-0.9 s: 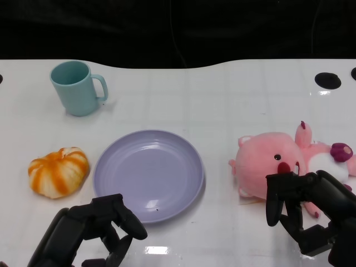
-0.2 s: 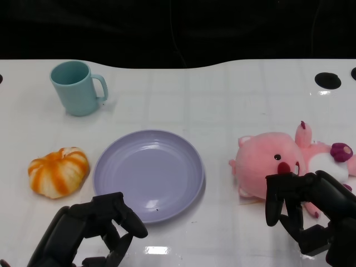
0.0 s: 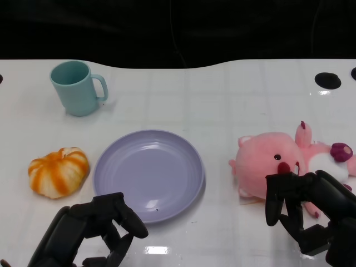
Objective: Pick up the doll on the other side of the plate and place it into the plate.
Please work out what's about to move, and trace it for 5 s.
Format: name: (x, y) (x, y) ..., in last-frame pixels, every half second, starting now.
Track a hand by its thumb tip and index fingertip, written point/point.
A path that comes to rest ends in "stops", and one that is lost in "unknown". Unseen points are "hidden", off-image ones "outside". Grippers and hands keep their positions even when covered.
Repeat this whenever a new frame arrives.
pink plush doll: (294, 167) (294, 167) (294, 167) (294, 167) (293, 164) (288, 158) (282, 157) (266, 152) (244, 144) (221, 136) (189, 139)
left robot hand: (131, 235)/(145, 235) (131, 235)/(145, 235) (131, 235)/(145, 235) (131, 235)/(145, 235) (130, 237)/(144, 238) (131, 240)/(145, 241) (133, 240)/(147, 241) (135, 239)/(150, 240) (138, 239)/(153, 240) (140, 238)/(156, 240) (141, 240)/(157, 242)
right robot hand: (280, 216)/(271, 224) (276, 210)/(259, 210) (276, 198)/(260, 141) (280, 199)/(262, 133) (280, 190)/(263, 130) (270, 176)/(260, 126) (265, 165)/(254, 126) (252, 160)/(238, 124) (232, 157)/(215, 117) (211, 155)/(192, 110) (182, 159)/(159, 113)

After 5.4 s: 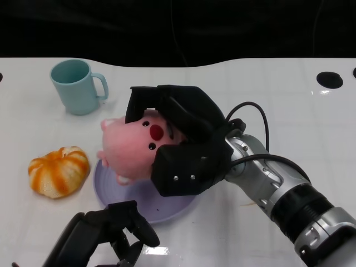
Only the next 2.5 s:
pink plush doll: (159, 147) (156, 149) (154, 151) (151, 153) stops
left robot hand: (141, 242)/(156, 244) (143, 242)/(159, 245) (146, 243)/(162, 245) (148, 243)/(165, 245) (148, 242)/(164, 243) (148, 241)/(163, 241)
right robot hand: (155, 165)/(127, 122) (168, 173)/(139, 123) (181, 180)/(151, 125) (195, 188)/(164, 126) (233, 198)/(214, 173) (256, 204)/(245, 200)

